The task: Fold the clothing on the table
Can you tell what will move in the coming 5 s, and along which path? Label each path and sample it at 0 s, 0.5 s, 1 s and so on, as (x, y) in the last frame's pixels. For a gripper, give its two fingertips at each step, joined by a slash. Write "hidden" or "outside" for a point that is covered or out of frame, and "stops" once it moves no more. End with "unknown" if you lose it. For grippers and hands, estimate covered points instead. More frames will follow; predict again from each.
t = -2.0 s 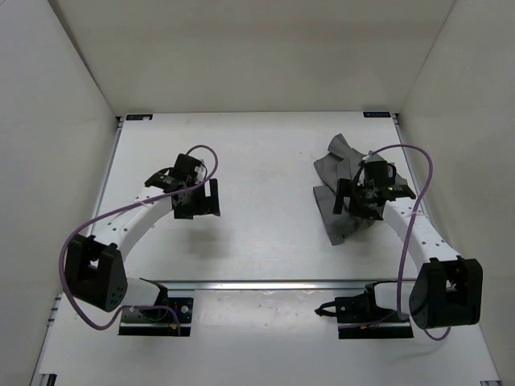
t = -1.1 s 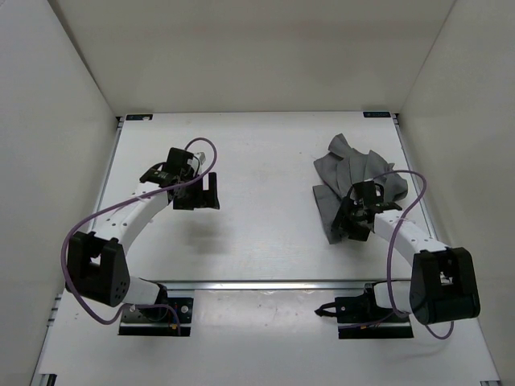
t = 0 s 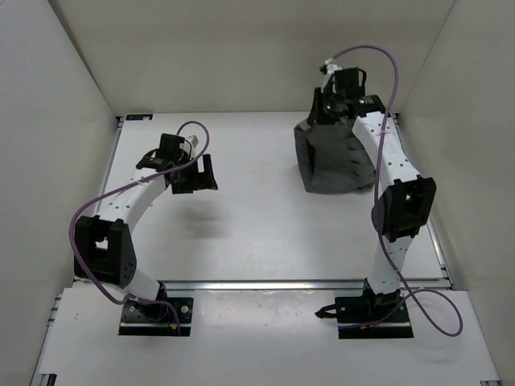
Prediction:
grey pleated skirt: (336, 158) (307, 161) (303, 186) (303, 190) (300, 177) (288, 174) (216, 204) (237, 204) (239, 204) (238, 205) (231, 203)
robot's left gripper: (194, 191)/(217, 187) (182, 163)/(203, 155) (192, 162)/(212, 154) (202, 172)/(222, 164) (208, 176)/(228, 168) (206, 173)/(226, 166) (171, 151)/(195, 143) (186, 163)/(209, 156) (225, 160)/(246, 157) (239, 182)/(256, 185) (231, 179)/(231, 179)
robot's right gripper: (308, 120)/(311, 120) (313, 77)/(316, 75) (303, 125)/(305, 125) (291, 140)/(293, 140) (319, 109)/(321, 109) (266, 129)/(267, 129) (240, 150)/(241, 148) (259, 147)/(274, 146) (280, 152)/(296, 150) (278, 205)/(283, 205) (264, 209)/(267, 209)

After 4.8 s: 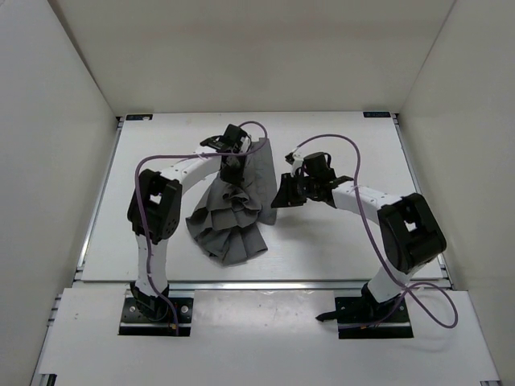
grey pleated skirt: (235, 206) (225, 200) (221, 198) (249, 193) (259, 193) (259, 193) (259, 194) (259, 193) (259, 188) (266, 192) (289, 220)
robot's left gripper: (239, 184)/(239, 184) (193, 163)/(202, 162) (186, 160)/(211, 160) (218, 187)/(238, 187) (247, 213)/(263, 215) (288, 233)/(295, 234) (234, 164)/(249, 160) (217, 140)/(231, 135) (227, 149)/(240, 144) (227, 162)/(230, 161) (236, 209)/(238, 209)
robot's right gripper: (271, 206)/(274, 206) (259, 204)/(262, 204) (262, 208)/(264, 208) (303, 183)/(305, 183) (311, 177)/(318, 178) (329, 193)/(339, 196) (315, 176)/(331, 182) (311, 172)/(324, 179) (308, 163)/(312, 164) (308, 154)/(312, 155) (309, 170)/(313, 170)

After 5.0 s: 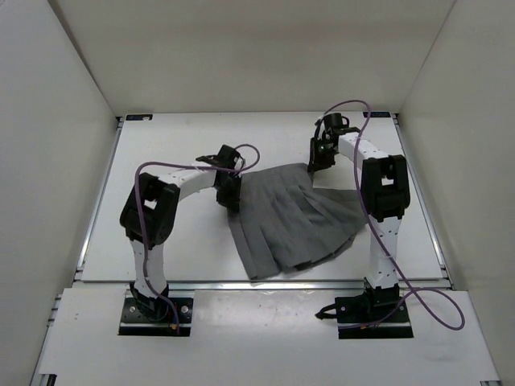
grey pleated skirt: (290, 221) (282, 228) (282, 228) (282, 227) (283, 225) (284, 214) (285, 167) (269, 203) (268, 213) (267, 224) (266, 232)
robot's left gripper: (236, 209)/(238, 209) (217, 195)/(234, 193) (212, 186)/(227, 184) (212, 186)/(227, 184) (224, 184)/(224, 184) (224, 178)/(224, 178) (231, 100)/(232, 100) (206, 209)/(207, 209) (217, 207)/(217, 207) (213, 210)/(214, 210) (210, 231)/(211, 231)
robot's right gripper: (309, 170)/(313, 170) (301, 178)/(319, 180) (299, 174)/(315, 175) (296, 176)/(310, 177) (302, 175)/(305, 175) (311, 166)/(313, 166) (350, 86)/(353, 86) (321, 213)/(323, 213) (315, 205)/(317, 205) (309, 190)/(311, 191) (300, 198)/(305, 199)

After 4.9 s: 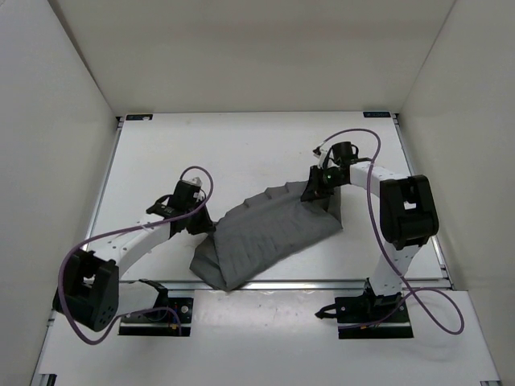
grey pleated skirt: (266, 232) (266, 232) (266, 232) (267, 230) (266, 207) (267, 202) (267, 201) (265, 202) (266, 200) (273, 190) (278, 182)
robot's left gripper: (212, 228)/(213, 227) (192, 235)/(214, 229) (229, 207)/(229, 207) (237, 242)/(237, 242) (241, 199)/(241, 199) (236, 187)/(244, 187) (213, 190)/(221, 189) (217, 216)/(220, 216) (225, 214)/(227, 214) (265, 197)/(266, 197) (272, 194)/(273, 194)
robot's right gripper: (304, 199)/(306, 199) (302, 189)/(315, 189) (308, 191)/(310, 192) (314, 194)/(316, 194) (321, 192)/(322, 192) (323, 171)/(343, 178) (316, 202)/(340, 209) (318, 203)/(334, 207) (323, 198)/(325, 199) (291, 161)/(293, 161) (264, 174)/(265, 175)

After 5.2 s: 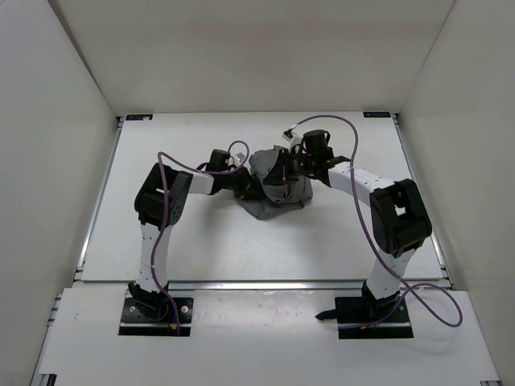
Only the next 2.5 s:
robot's left gripper: (265, 196)/(266, 195) (257, 191)/(258, 190) (225, 166)/(226, 165) (265, 177)/(265, 177) (255, 221)/(255, 221) (233, 190)/(247, 187)
robot's right gripper: (263, 182)/(265, 182) (248, 191)/(255, 192) (270, 157)/(281, 156) (291, 184)/(292, 184) (295, 188)/(297, 188) (307, 158)/(324, 158)

